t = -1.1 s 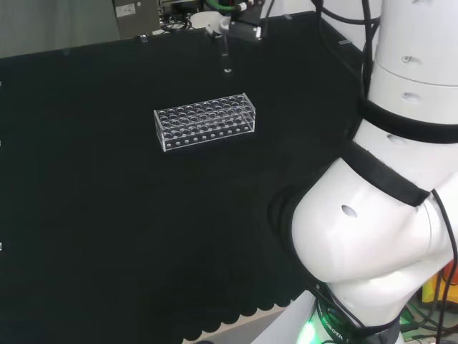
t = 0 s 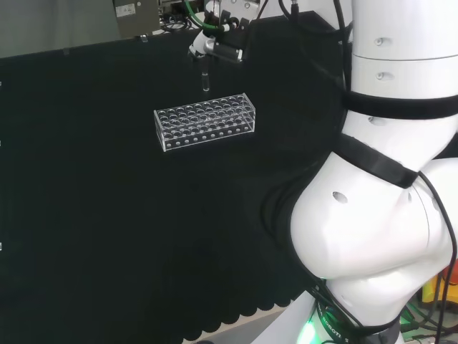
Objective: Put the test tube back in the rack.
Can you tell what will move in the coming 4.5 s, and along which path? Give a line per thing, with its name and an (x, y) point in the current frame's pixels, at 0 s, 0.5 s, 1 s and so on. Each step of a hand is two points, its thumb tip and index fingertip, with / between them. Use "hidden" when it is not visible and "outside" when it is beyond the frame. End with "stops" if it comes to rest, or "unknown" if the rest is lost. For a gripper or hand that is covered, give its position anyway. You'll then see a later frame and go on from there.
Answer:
clear test tube: (205, 72) (205, 79) (207, 85) (207, 90) (206, 94) (205, 97) (206, 100) (207, 104) (207, 101) (207, 97)
robot hand: (205, 57)/(195, 59) (205, 63)/(195, 64) (206, 68)/(197, 68) (207, 73)/(198, 73) (206, 80)/(196, 80) (203, 87)/(192, 87) (206, 91)/(195, 93) (208, 96)/(197, 100) (213, 83)/(196, 87) (218, 65)/(193, 69)

